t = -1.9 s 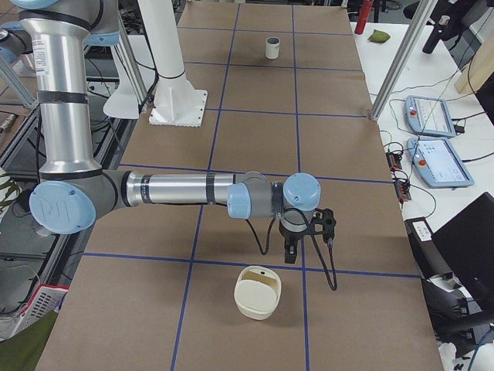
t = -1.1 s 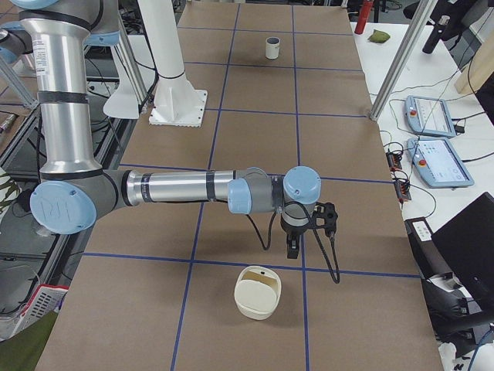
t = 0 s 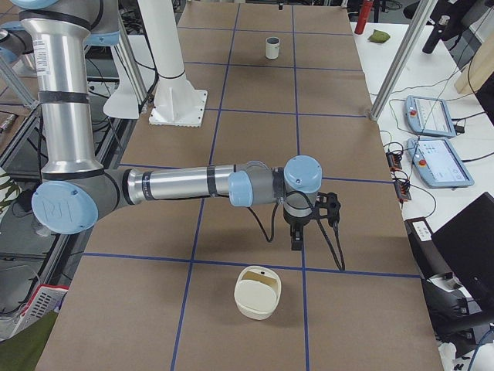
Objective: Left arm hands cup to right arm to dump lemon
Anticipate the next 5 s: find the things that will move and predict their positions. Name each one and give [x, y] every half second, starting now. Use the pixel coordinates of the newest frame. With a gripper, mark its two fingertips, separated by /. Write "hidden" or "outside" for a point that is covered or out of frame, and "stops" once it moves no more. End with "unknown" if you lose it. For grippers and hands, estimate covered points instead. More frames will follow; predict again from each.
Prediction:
white mug: [272, 48] [272, 48] [272, 48] [272, 48] [272, 48] [272, 48] [277, 46] [285, 43] [293, 43] [301, 46] [310, 53]
robot's left gripper: [279, 5]/[281, 11] [272, 22]/[274, 29] [272, 30]/[274, 37] [274, 34]/[277, 41] [272, 38]/[274, 45] [272, 42]/[272, 44] [272, 42]/[272, 42] [284, 37]/[284, 37] [292, 36]/[292, 36] [301, 39]/[302, 40] [308, 46]/[308, 47]
robot's right gripper: [295, 219]/[295, 246] [297, 213]/[296, 240] [299, 209]/[299, 236] [300, 208]/[299, 234] [300, 208]/[299, 234] [300, 206]/[300, 232] [308, 185]/[310, 212] [324, 156]/[327, 180] [318, 128]/[321, 148] [303, 103]/[310, 120] [292, 85]/[304, 98]

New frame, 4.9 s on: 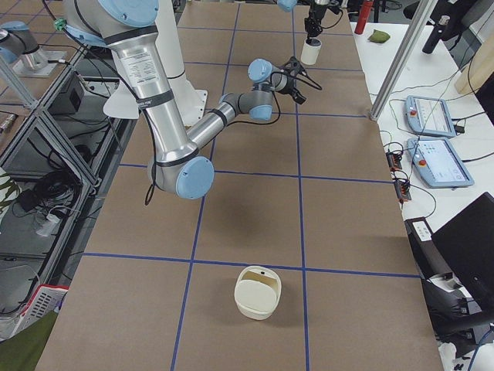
white mug: [310, 52] [306, 60] [302, 69] [297, 75] [292, 78] [289, 80] [286, 81] [284, 83] [284, 83] [284, 83] [286, 87]
robot's left gripper: [308, 45]/[308, 45] [306, 56]/[307, 56] [301, 63]/[302, 63] [296, 69]/[297, 69] [291, 72]/[292, 72] [289, 73]/[289, 73] [285, 75]/[285, 76] [283, 75]/[283, 75] [283, 75]/[284, 75] [284, 73]/[287, 77] [287, 68]/[292, 73]
robot's right gripper: [294, 86]/[304, 100] [285, 82]/[299, 92] [279, 80]/[293, 90] [278, 79]/[293, 89] [278, 80]/[292, 90] [278, 81]/[292, 90] [278, 81]/[292, 90] [278, 82]/[291, 91] stops

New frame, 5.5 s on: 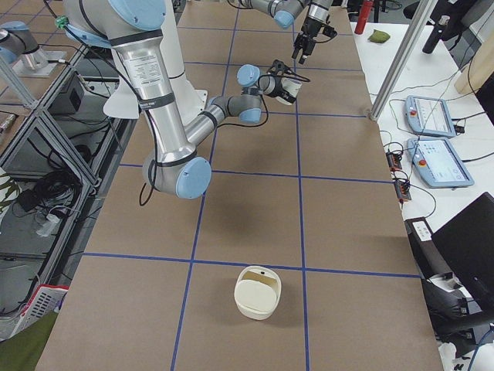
white mug: [289, 90] [303, 115] [317, 140] [316, 166] [300, 192] [285, 218] [279, 225] [274, 232] [272, 237] stops
robot's left gripper: [294, 61]/[300, 66] [297, 59]/[304, 63] [297, 55]/[304, 60] [298, 52]/[305, 57] stops
robot's right gripper: [282, 91]/[294, 99] [295, 103]/[307, 113] [314, 138]/[325, 150] [309, 166]/[319, 181] [290, 198]/[297, 219] [281, 209]/[284, 233] [275, 212]/[277, 237] [270, 217]/[269, 241] [272, 220]/[268, 244] [280, 219]/[273, 239] [279, 226]/[270, 240]

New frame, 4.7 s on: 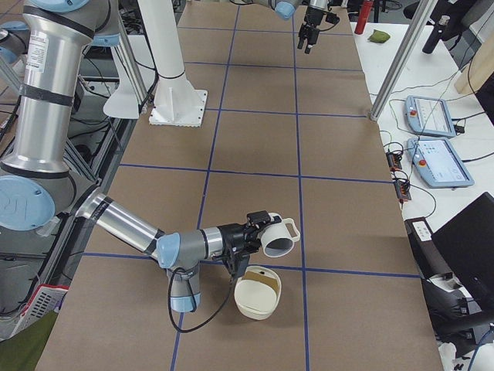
white mug: [277, 237] [273, 240] [269, 243] [265, 246] [265, 245] [265, 244] [264, 243] [263, 242] [262, 243] [261, 245] [260, 246]
robot's right gripper: [281, 220]/[274, 238] [278, 227]/[269, 240] [276, 228]/[268, 236] [273, 237]/[264, 241] [274, 239]/[265, 241] [275, 237]/[266, 237] [275, 237]/[266, 235] [272, 237]/[263, 232] [271, 237]/[262, 231] [269, 246]/[261, 237] [268, 244]/[260, 236]

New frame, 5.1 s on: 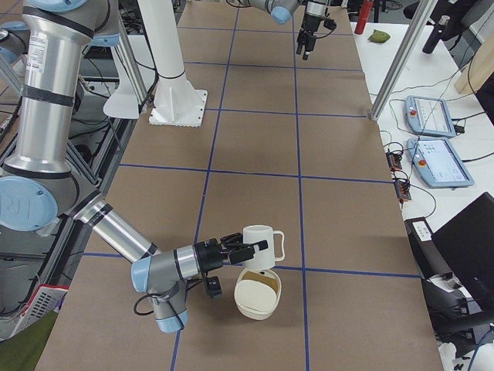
white mug: [259, 247] [265, 236] [267, 230] [262, 233] [262, 233] [268, 231] [292, 211] [321, 186] [332, 163] [324, 141] [311, 121]
robot's right gripper: [269, 243]/[260, 235] [272, 230]/[264, 228] [275, 218]/[268, 224] [267, 217]/[263, 230] [259, 218]/[258, 237] [264, 216]/[265, 240] [292, 195]/[293, 220] [315, 176]/[319, 201] [324, 164]/[334, 182] [319, 138]/[331, 148] [304, 118]/[315, 124]

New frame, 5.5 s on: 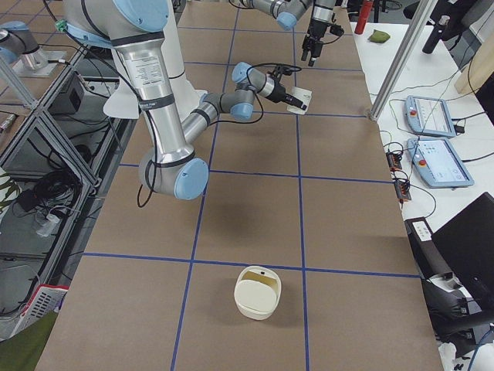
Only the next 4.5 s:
white mug: [299, 100] [297, 95] [295, 90] stops
robot's left gripper: [304, 63]/[310, 68] [304, 67]/[311, 71] [303, 69]/[309, 71] [301, 69]/[309, 69] [292, 77]/[299, 77] [290, 80]/[296, 80] stops
robot's right gripper: [296, 106]/[306, 110] [292, 99]/[301, 102] [291, 94]/[300, 97] stops

